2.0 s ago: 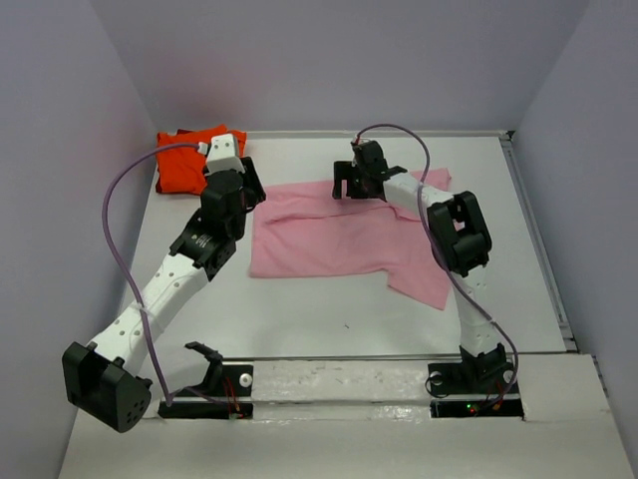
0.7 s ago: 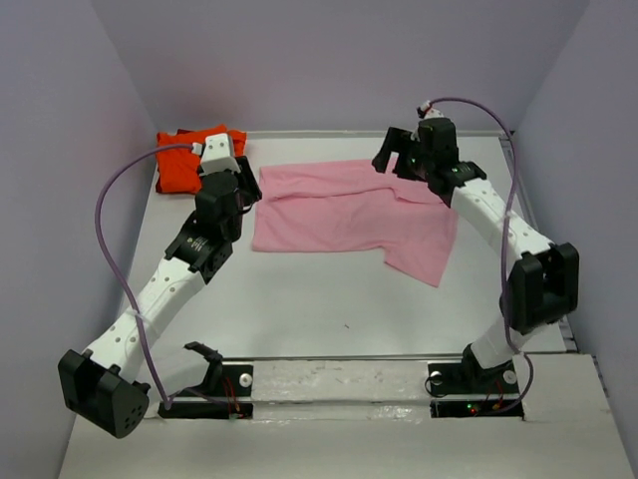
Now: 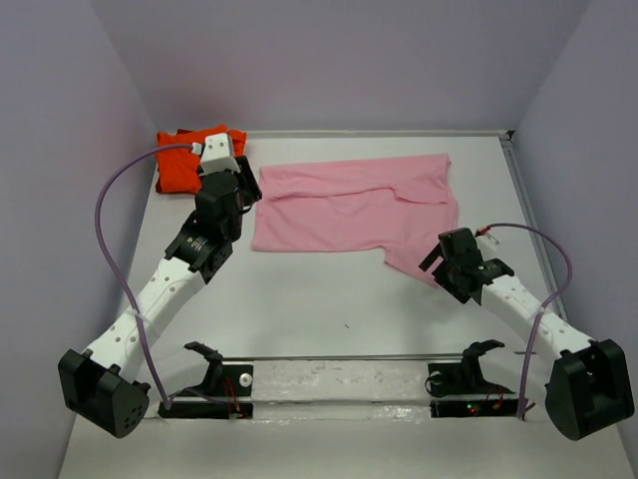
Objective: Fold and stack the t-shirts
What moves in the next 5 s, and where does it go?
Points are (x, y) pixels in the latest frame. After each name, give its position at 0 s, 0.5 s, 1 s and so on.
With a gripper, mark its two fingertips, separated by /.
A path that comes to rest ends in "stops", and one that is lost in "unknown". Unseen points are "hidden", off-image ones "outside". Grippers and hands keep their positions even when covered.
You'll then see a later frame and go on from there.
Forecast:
pink t-shirt: (362, 209) (362, 209) (362, 209) (362, 209) (362, 209) (362, 209) (362, 209) (358, 209) (355, 208) (354, 203) (354, 197)
robot's left gripper: (231, 175)/(250, 172) (231, 175)/(250, 172) (230, 175)/(250, 171) (241, 198)/(258, 193) (249, 257)/(262, 251) (248, 251)/(260, 244) (260, 240)/(260, 240) (259, 238)/(259, 238) (255, 231)/(255, 231) (257, 216)/(257, 216) (251, 211)/(251, 211)
robot's right gripper: (426, 267)/(451, 288) (424, 275)/(447, 292) (427, 279)/(429, 281) (424, 276)/(424, 276) (421, 268)/(421, 268) (418, 268)/(418, 268) (418, 268)/(418, 268) (421, 263)/(421, 263) (433, 235)/(433, 235) (433, 208)/(433, 208) (429, 182)/(429, 182)

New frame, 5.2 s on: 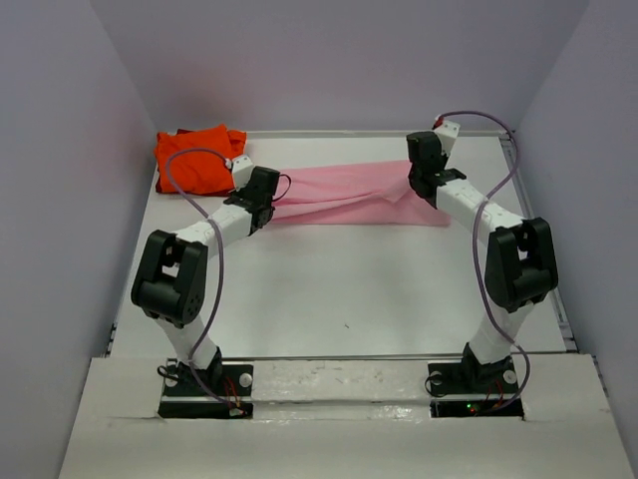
pink t-shirt: (354, 195) (352, 194) (346, 191) (344, 191) (342, 190) (341, 188) (339, 186) (339, 184) (338, 183) (339, 183) (345, 183)
robot's left gripper: (254, 208)/(254, 208) (256, 197)/(256, 197) (249, 184)/(250, 184) (239, 157)/(252, 152) (225, 145)/(244, 137) (233, 149)/(253, 143) (234, 149)/(254, 142) (231, 148)/(250, 141) (232, 148)/(251, 141) (233, 149)/(252, 142) (236, 156)/(255, 150)
robot's right gripper: (428, 169)/(428, 169) (424, 172)/(424, 172) (418, 175)/(423, 176) (409, 167)/(424, 170) (380, 179)/(396, 180) (374, 196)/(389, 197) (373, 190)/(387, 191) (371, 172)/(386, 172) (367, 169)/(382, 168) (355, 154)/(374, 152) (363, 174)/(382, 173)

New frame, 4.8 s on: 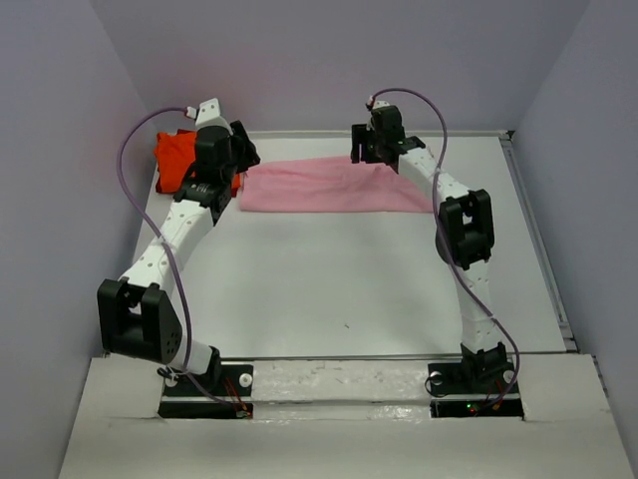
pink t-shirt: (340, 184) (353, 181) (366, 179) (368, 179) (367, 180) (367, 180) (367, 182) (376, 205) (381, 240) (379, 253) (376, 251)
robot's left gripper: (234, 152)/(253, 146) (236, 156)/(255, 150) (235, 156)/(254, 150) (236, 157)/(255, 151) (280, 170)/(294, 165) (289, 164)/(303, 161) (288, 183)/(301, 178) (312, 241)/(326, 237) (333, 300)/(347, 298) (344, 247)/(364, 247) (260, 156)/(283, 153)
robot's right gripper: (353, 156)/(371, 155) (384, 179)/(403, 180) (410, 177)/(429, 181) (389, 155)/(407, 158) (393, 182)/(411, 187) (389, 200)/(406, 205) (389, 193)/(406, 199) (393, 182)/(410, 189) (394, 178)/(413, 184) (393, 176)/(411, 182) (383, 187)/(401, 193)

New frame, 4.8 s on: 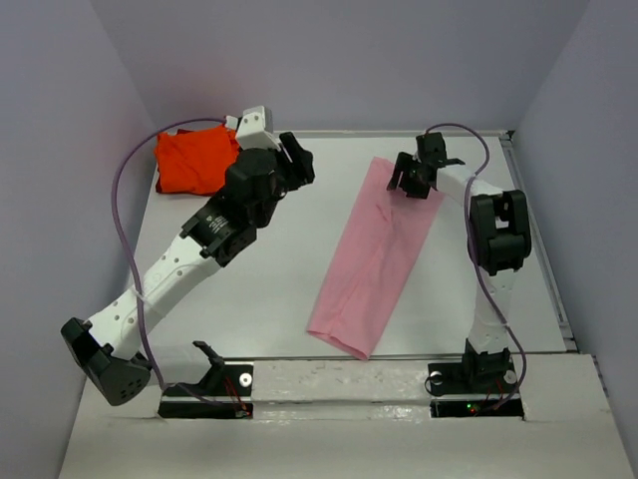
pink t-shirt: (377, 256) (374, 242) (364, 231) (362, 233) (362, 233) (362, 233) (362, 233) (362, 234) (362, 236) (362, 236) (360, 224)
robot's left gripper: (289, 159)/(312, 155) (253, 169)/(277, 167) (248, 165)/(271, 162) (252, 165)/(276, 162) (276, 190)/(295, 186) (312, 278)/(328, 276) (321, 303)/(336, 300) (339, 309)/(353, 307) (337, 313)/(341, 312) (334, 311)/(334, 311) (341, 287)/(341, 287)
robot's right gripper: (387, 188)/(404, 194) (373, 170)/(389, 177) (351, 157)/(363, 166) (346, 154)/(360, 162) (369, 182)/(392, 188) (387, 276)/(411, 283) (384, 298)/(407, 306) (378, 306)/(396, 313) (388, 316)/(388, 316) (389, 317)/(389, 317) (387, 286)/(387, 286)

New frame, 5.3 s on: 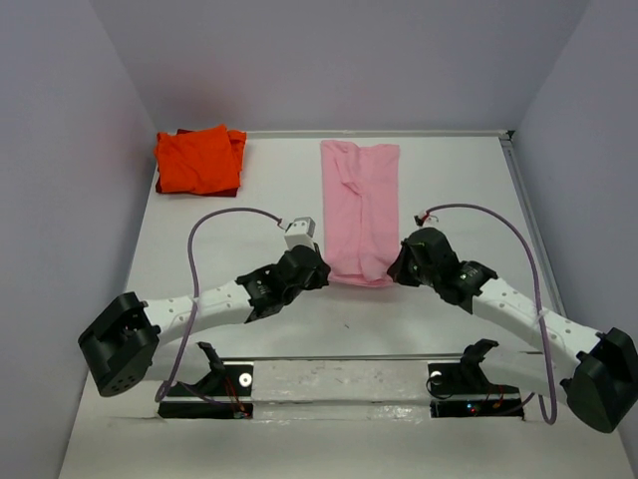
pink t-shirt: (360, 214) (358, 203) (358, 198) (358, 195) (355, 192) (354, 191) (354, 191) (354, 187) stops
robot's left gripper: (327, 266)/(327, 266) (317, 237)/(317, 237) (321, 208)/(321, 208) (325, 196)/(325, 196) (315, 209)/(327, 206) (305, 155)/(327, 151) (273, 164)/(297, 163) (267, 161)/(292, 159) (267, 161)/(292, 159) (300, 233)/(317, 227) (311, 211)/(324, 204)
robot's right gripper: (389, 270)/(389, 270) (384, 250)/(384, 250) (379, 225)/(379, 225) (384, 212)/(384, 212) (377, 214)/(383, 214) (373, 196)/(392, 196) (347, 208)/(365, 205) (337, 224)/(354, 221) stops

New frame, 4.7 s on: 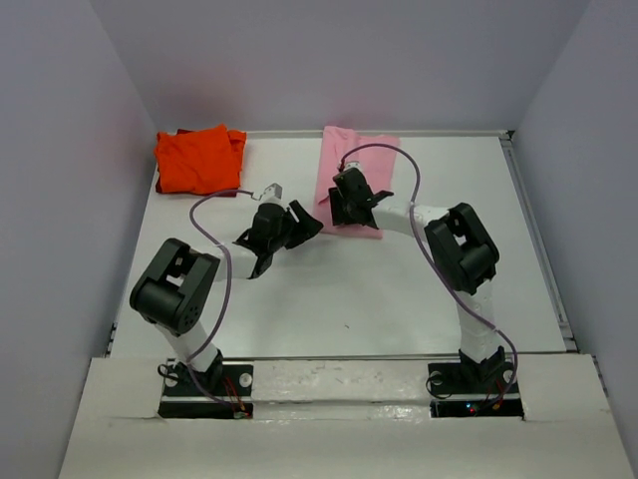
pink t-shirt: (354, 183) (354, 185) (354, 185) (359, 183) (362, 182) (362, 182) (363, 184) (370, 199) (366, 214) stops
robot's left gripper: (306, 231)/(321, 224) (314, 207)/(327, 201) (322, 213)/(332, 205) (319, 216)/(332, 208) (305, 217)/(321, 211) (310, 191)/(325, 184) (325, 217)/(334, 208) (315, 194)/(328, 187) (307, 193)/(321, 186) (282, 142)/(300, 136) (272, 155)/(289, 148)
robot's right gripper: (337, 218)/(354, 215) (339, 220)/(355, 217) (340, 220)/(357, 217) (344, 218)/(361, 216) (346, 213)/(363, 211) (346, 214)/(363, 212) (347, 215)/(364, 213) (352, 232)/(369, 231) (353, 252)/(370, 250) (347, 239)/(364, 236) (344, 240)/(361, 237)

